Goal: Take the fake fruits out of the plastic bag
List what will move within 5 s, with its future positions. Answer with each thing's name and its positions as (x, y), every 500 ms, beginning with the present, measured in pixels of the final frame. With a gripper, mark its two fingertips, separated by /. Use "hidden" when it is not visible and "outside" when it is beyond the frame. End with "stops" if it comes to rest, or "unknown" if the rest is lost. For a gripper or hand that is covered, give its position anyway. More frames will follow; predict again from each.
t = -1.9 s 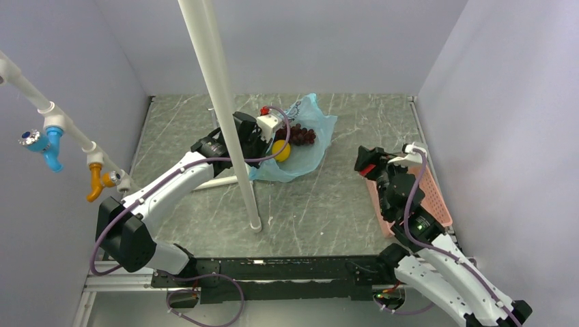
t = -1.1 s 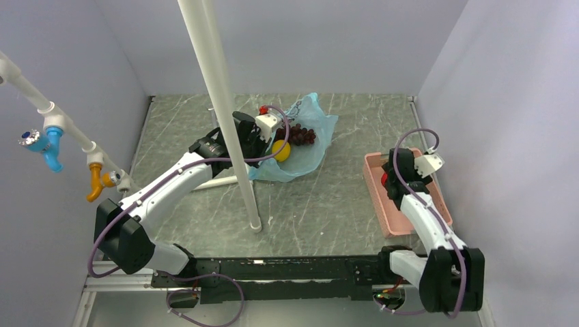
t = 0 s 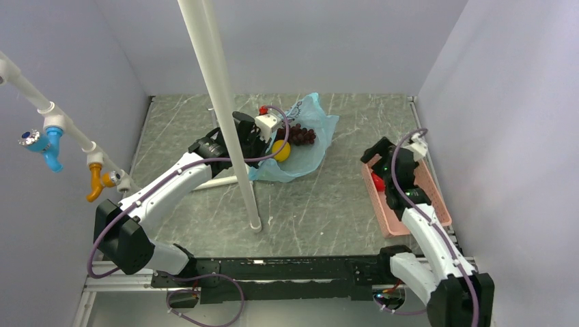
yellow lemon-like fruit: (281, 151) (281, 151) (281, 151) (281, 151) (282, 152) (285, 153) (298, 152) (330, 157) (370, 168) hidden hidden
robot's right gripper: (367, 151)/(387, 166) (290, 173)/(306, 167) (275, 147)/(292, 144) (274, 144)/(296, 143) (274, 144)/(291, 144) (275, 146)/(291, 146) (281, 148)/(297, 146) (323, 141)/(338, 140) (375, 157)/(389, 169) (401, 170)/(411, 187) (402, 182)/(410, 199)

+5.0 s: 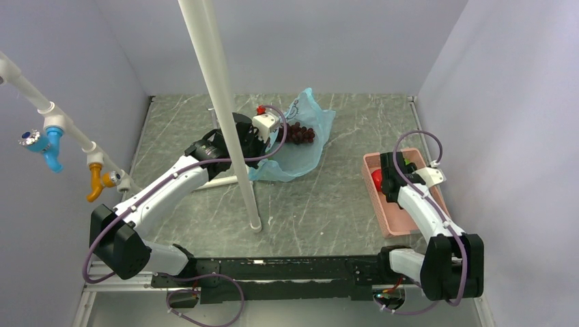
green starfruit: hidden hidden hidden (263, 148) (263, 148) (263, 148) (264, 148) (264, 149) (266, 149) (272, 146) (288, 139)
robot's right gripper: (402, 184)/(410, 200) (398, 173)/(412, 197) (344, 148)/(366, 158) (279, 152)/(297, 149) (270, 150)/(285, 149) (262, 163)/(282, 160) (259, 171)/(277, 166) (258, 175)/(273, 169) (265, 170)/(274, 167) (273, 160)/(283, 157) (283, 150)/(293, 147)

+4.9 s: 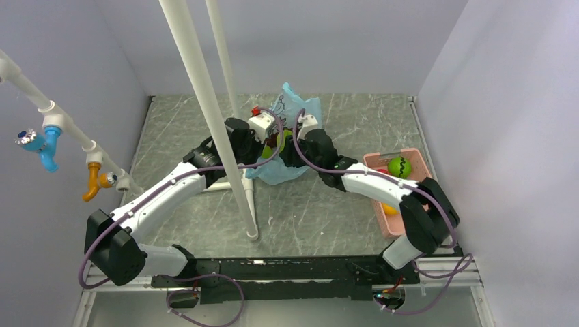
light blue plastic bag: (287, 139) (289, 140) (289, 140) (289, 140) (289, 140) (289, 140) (289, 140) (288, 141) (287, 147) (290, 163) (289, 161)
green starfruit: (284, 142) (307, 128) (337, 147) hidden hidden hidden hidden (401, 191) stops
robot's left gripper: (262, 153)/(262, 153) (262, 153)/(262, 153) (261, 154)/(261, 154) (263, 156)/(263, 156) (263, 155)/(263, 155) (263, 155)/(263, 155) (264, 156)/(264, 156) (263, 155)/(263, 155) (269, 163)/(269, 163) (255, 175)/(255, 175) (246, 167)/(264, 176)
robot's right gripper: (281, 154)/(291, 151) (299, 141)/(310, 139) (348, 161)/(360, 163) (397, 179)/(405, 188) (401, 188)/(408, 200) (392, 177)/(407, 196) (312, 163)/(332, 162) (276, 143)/(289, 140) (278, 160)/(294, 157) (284, 188)/(300, 186) (273, 166)/(292, 165)

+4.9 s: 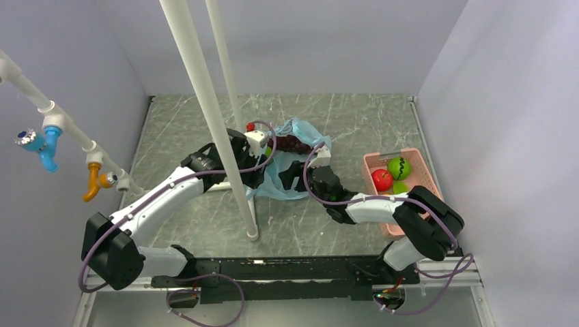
green apple: (265, 154) (265, 154) (265, 155) (265, 156) (266, 162) (269, 172) hidden (272, 159) (283, 156) (334, 159) hidden
robot's left gripper: (248, 171)/(263, 180) (251, 163)/(252, 164) (244, 162)/(257, 170) (247, 137)/(268, 149) (256, 158)/(256, 158) (261, 164)/(261, 164) (259, 166)/(259, 166) (260, 162)/(260, 162) (257, 161)/(257, 161) stops
robot's right gripper: (279, 173)/(296, 172) (260, 153)/(281, 151) (278, 180)/(297, 176) (273, 174)/(290, 168) (266, 165)/(278, 163) (259, 171)/(279, 168) (255, 174)/(274, 170) (261, 170)/(279, 167) (268, 158)/(284, 153) (321, 166)/(339, 165) (385, 168)/(401, 185)

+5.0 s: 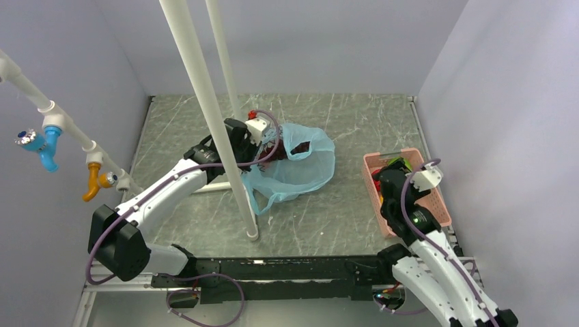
robot's left gripper: (254, 159)/(254, 159) (257, 160)/(257, 160) (258, 161)/(258, 161) (258, 162)/(258, 162) (258, 162)/(258, 162) (260, 160)/(260, 160) (266, 167)/(266, 167) stops
robot's right gripper: (386, 168)/(402, 185) (422, 187)/(432, 209) (418, 188)/(429, 211) (405, 180)/(422, 203) (325, 177)/(346, 175) (284, 185)/(303, 175) (279, 164)/(301, 162) (278, 144)/(299, 150) (282, 139)/(299, 150) (285, 141)/(292, 146) (286, 148)/(291, 150)

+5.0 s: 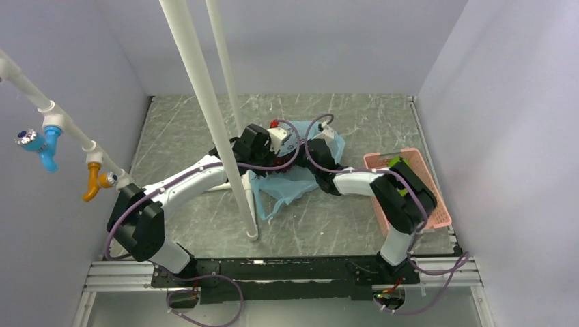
dark red grape bunch: (286, 163) (291, 176) (289, 177) (289, 177) (296, 180) (300, 182) (301, 183) (304, 183) hidden hidden (294, 182)
robot's right gripper: (287, 148)/(291, 150) (291, 154)/(291, 154) (279, 168)/(301, 165) (279, 171)/(298, 168) (288, 171)/(289, 171) (282, 158)/(282, 158) (288, 161)/(289, 160) (287, 177)/(307, 176) (278, 184)/(301, 179) (287, 179)/(289, 179) (288, 166)/(289, 165)

